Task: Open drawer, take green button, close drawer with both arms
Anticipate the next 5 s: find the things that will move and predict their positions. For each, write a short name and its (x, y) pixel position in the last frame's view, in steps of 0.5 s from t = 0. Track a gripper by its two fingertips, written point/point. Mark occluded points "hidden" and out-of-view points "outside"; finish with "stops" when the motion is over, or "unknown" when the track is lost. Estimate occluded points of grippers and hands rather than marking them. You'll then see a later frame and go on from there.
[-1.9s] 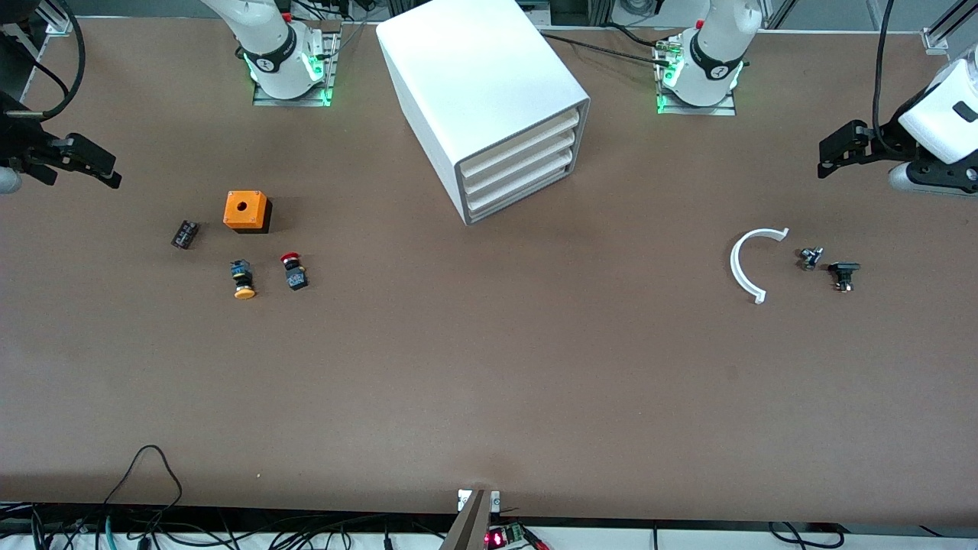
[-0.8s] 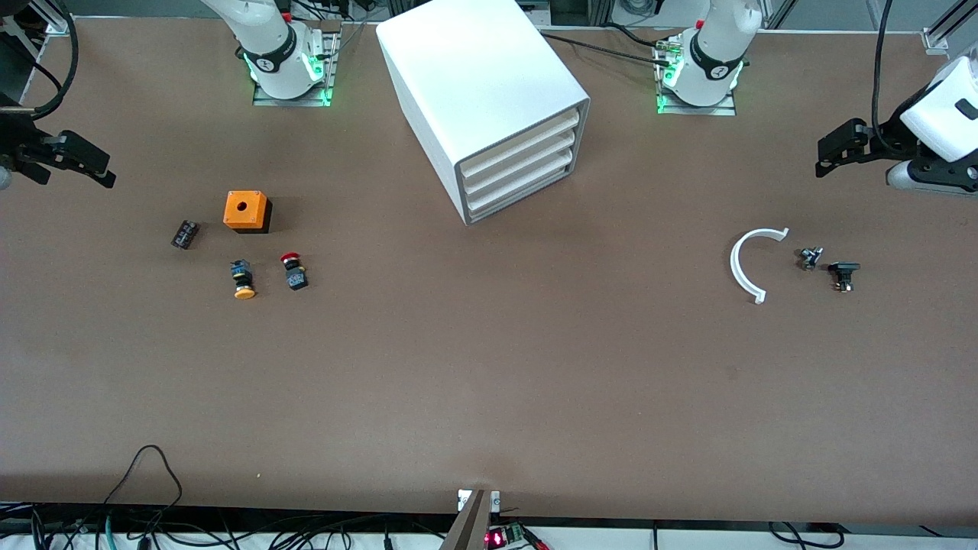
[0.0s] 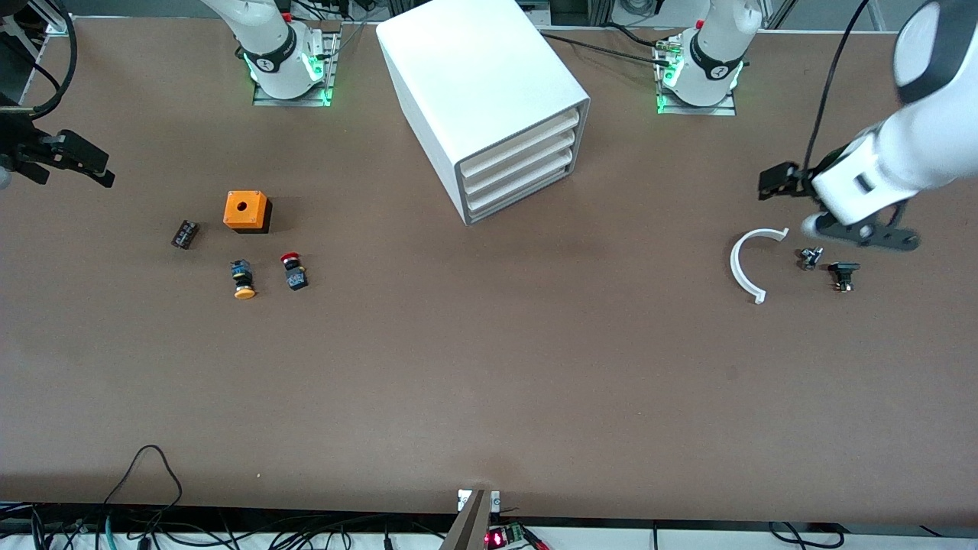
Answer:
white bottom drawer: (498, 159) (498, 159) (498, 159) (498, 159) (498, 159) (499, 160) (528, 192) (541, 209) stops
green push button: hidden hidden hidden hidden hidden hidden (524, 202) (538, 222) (539, 225) hidden hidden
robot's left gripper: (763, 194)/(819, 204) (681, 216)/(720, 225) (607, 212)/(630, 221) (559, 183)/(576, 192) (532, 171)/(549, 179) (533, 168)/(541, 172) (563, 209)/(566, 211) (580, 233)/(589, 236) (618, 257)/(634, 264) (715, 262)/(739, 276) (827, 213)/(878, 222)
robot's right gripper: (48, 179)/(109, 182) (57, 186)/(117, 188) (75, 201)/(134, 203) (88, 207)/(145, 208) (99, 207)/(154, 207) (121, 208)/(176, 205) (160, 213)/(213, 206) (224, 222)/(277, 206) (356, 231)/(400, 204) (468, 238)/(495, 198) (513, 245)/(527, 201)

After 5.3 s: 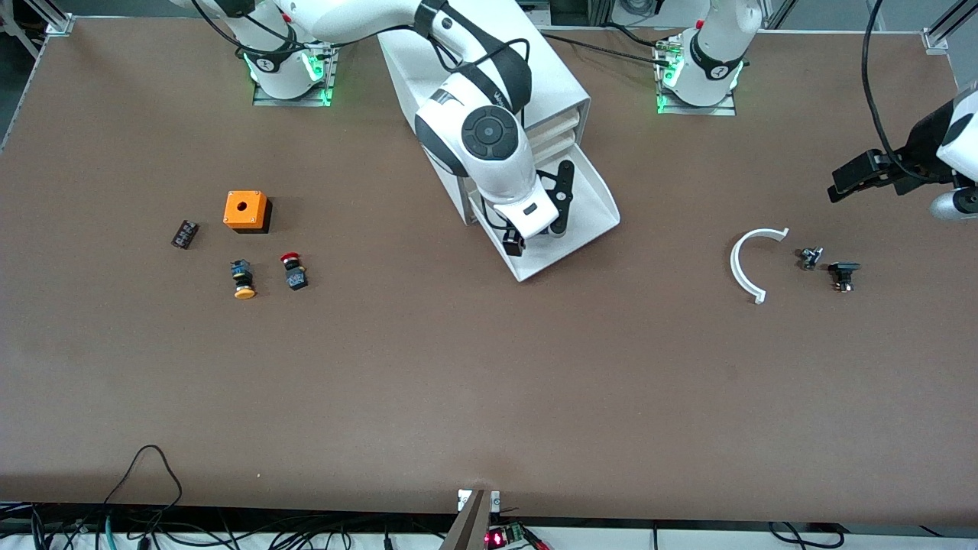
green push button: hidden hidden (539, 225) (539, 225) (539, 225) (539, 225) (539, 225) (543, 226) (551, 228) (519, 256) (408, 283)
robot's left gripper: (832, 196)/(893, 190) (825, 196)/(885, 185) (825, 197)/(885, 185) (827, 197)/(887, 185) (829, 197)/(888, 185) (839, 204)/(897, 191) (831, 224)/(886, 210) (830, 225)/(886, 211) (812, 250)/(863, 234) (727, 293)/(767, 272) (622, 303)/(653, 280)
robot's right gripper: (519, 247)/(527, 204) (536, 252)/(540, 212) (539, 246)/(538, 207) (536, 246)/(534, 207) (539, 245)/(536, 206) (541, 240)/(538, 205) (539, 236)/(537, 215) (542, 235)/(540, 220) (556, 238)/(557, 221) (517, 264)/(529, 247) (394, 316)/(415, 306)

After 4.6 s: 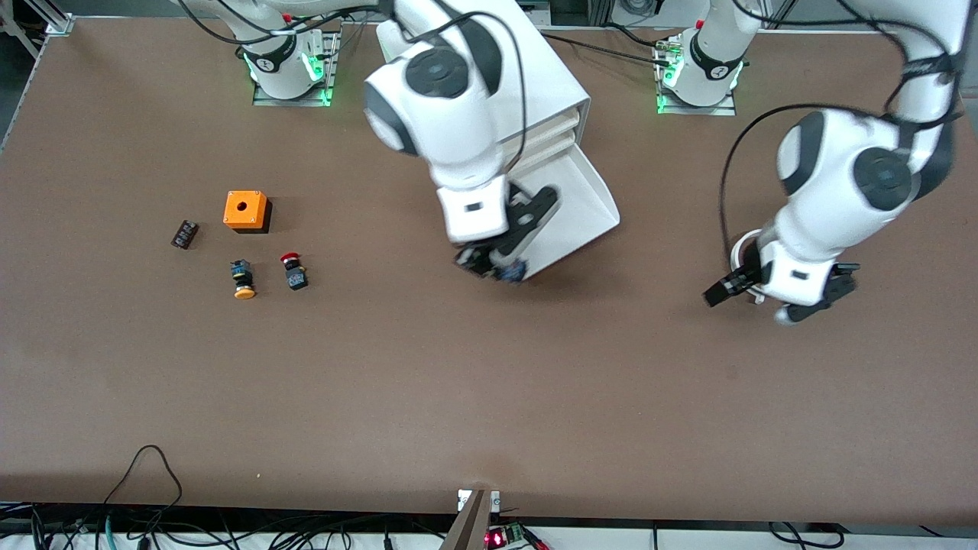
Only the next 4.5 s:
white bottom drawer: (542, 211) (542, 211) (539, 207) (525, 189) (502, 163) stops
green push button: (504, 267) (389, 286) (341, 289) (336, 280) (339, 270) stops
robot's left gripper: (710, 301)/(749, 279) (611, 300)/(641, 276) (575, 275)/(604, 252) (545, 239)/(577, 221) (519, 204)/(554, 191) (512, 195)/(547, 183) (553, 240)/(588, 221) (643, 227)/(689, 208) (782, 192)/(839, 181) (828, 166)/(891, 164)
robot's right gripper: (496, 277)/(511, 261) (382, 314)/(404, 306) (326, 293)/(346, 293) (326, 284)/(344, 284) (329, 270)/(347, 271) (304, 268)/(345, 277) (253, 260)/(302, 274) (148, 254)/(204, 260) (49, 207)/(111, 215) (37, 184)/(98, 192)

